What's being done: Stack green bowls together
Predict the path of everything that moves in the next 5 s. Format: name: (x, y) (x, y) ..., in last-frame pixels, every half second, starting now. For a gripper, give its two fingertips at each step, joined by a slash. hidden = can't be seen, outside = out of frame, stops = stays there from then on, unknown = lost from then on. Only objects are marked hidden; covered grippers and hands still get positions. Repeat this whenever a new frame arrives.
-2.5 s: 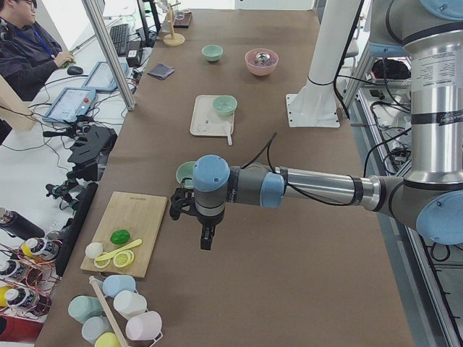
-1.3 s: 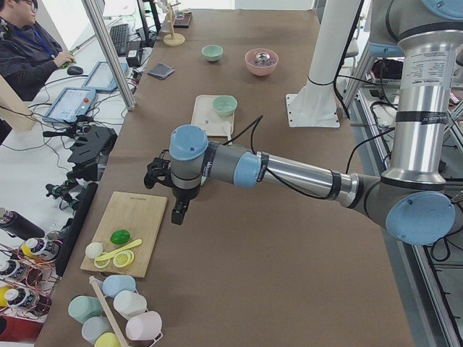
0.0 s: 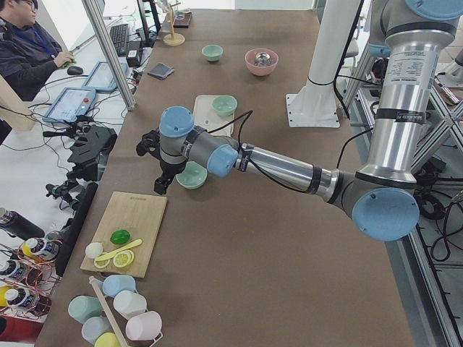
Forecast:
green bowl: (191, 175) (191, 175) (191, 175) (191, 175) (191, 175) (191, 175) (194, 160) (199, 137) (205, 116) (216, 106) (224, 97)
robot's left gripper: (164, 192)/(179, 173) (172, 190)/(184, 172) (178, 194)/(185, 176) (179, 196)/(186, 181) (183, 194)/(189, 182) (186, 193)/(192, 181) (189, 184)/(190, 184) (190, 156)/(190, 155) (203, 125)/(204, 124) (216, 107)/(216, 107) (224, 106)/(224, 105)
robot's right gripper: outside (223, 6)/(220, 1) (223, 15)/(221, 9) stops

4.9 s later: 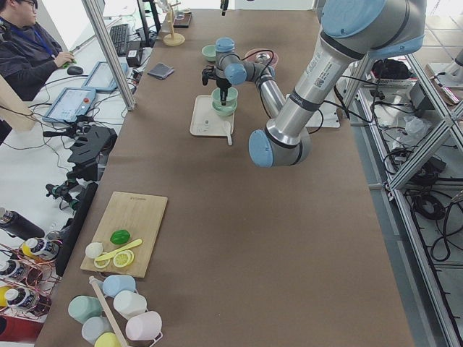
robot's left gripper: (224, 105)/(224, 105) (223, 107)/(223, 107) (222, 109)/(222, 108) (222, 110)/(222, 109) (223, 110)/(224, 110) (223, 112)/(223, 112) (222, 114)/(223, 108) (221, 111)/(224, 97) (210, 119)/(216, 107) (183, 173)/(196, 157) (180, 222)/(196, 202)
robot's right gripper: (222, 16)/(220, 9) (222, 16)/(220, 9) (222, 16)/(220, 9) (222, 16)/(220, 9) (222, 16)/(220, 9) (222, 16)/(220, 9) (222, 15)/(220, 9) (222, 16)/(220, 9) (222, 17)/(220, 10) (222, 21)/(221, 14) (215, 33)/(215, 26)

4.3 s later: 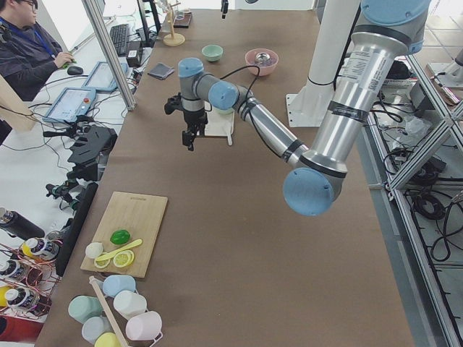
green bowl: (212, 53) (212, 53) (212, 53) (212, 53) (212, 53) (213, 53) (213, 53) (215, 61) (217, 69) (218, 77) (221, 85)
robot's left gripper: (191, 151)/(202, 138) (177, 212)/(192, 193) (188, 231)/(204, 210) (192, 232)/(207, 211) (192, 232)/(208, 211) (192, 231)/(207, 210) (193, 231)/(209, 211) (195, 234)/(210, 213) (197, 236)/(211, 214) (201, 241)/(215, 219) (206, 247)/(219, 224)
robot's right gripper: (222, 19)/(221, 12) (218, 28)/(218, 21) (210, 41)/(210, 34) (210, 47)/(212, 41) (213, 49)/(214, 43) (214, 48)/(214, 47) (213, 47)/(213, 47) (209, 46)/(209, 46) (212, 61)/(212, 60) (218, 72)/(218, 71) (221, 82)/(221, 82)

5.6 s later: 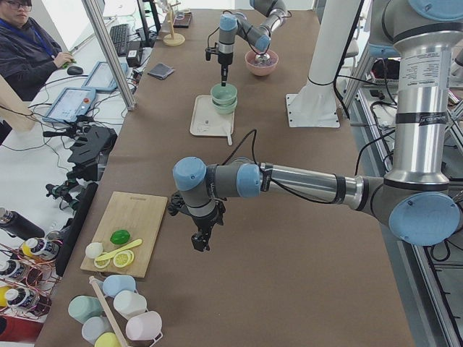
robot's right gripper: (222, 86)/(222, 86) (223, 87)/(223, 87) (223, 88)/(223, 88) (224, 90)/(224, 89) (225, 91)/(225, 90) (225, 92)/(224, 89) (218, 86)/(218, 78) (206, 68)/(207, 60) (207, 48)/(207, 39) (214, 23)/(210, 14) (229, 9)/(226, 2)

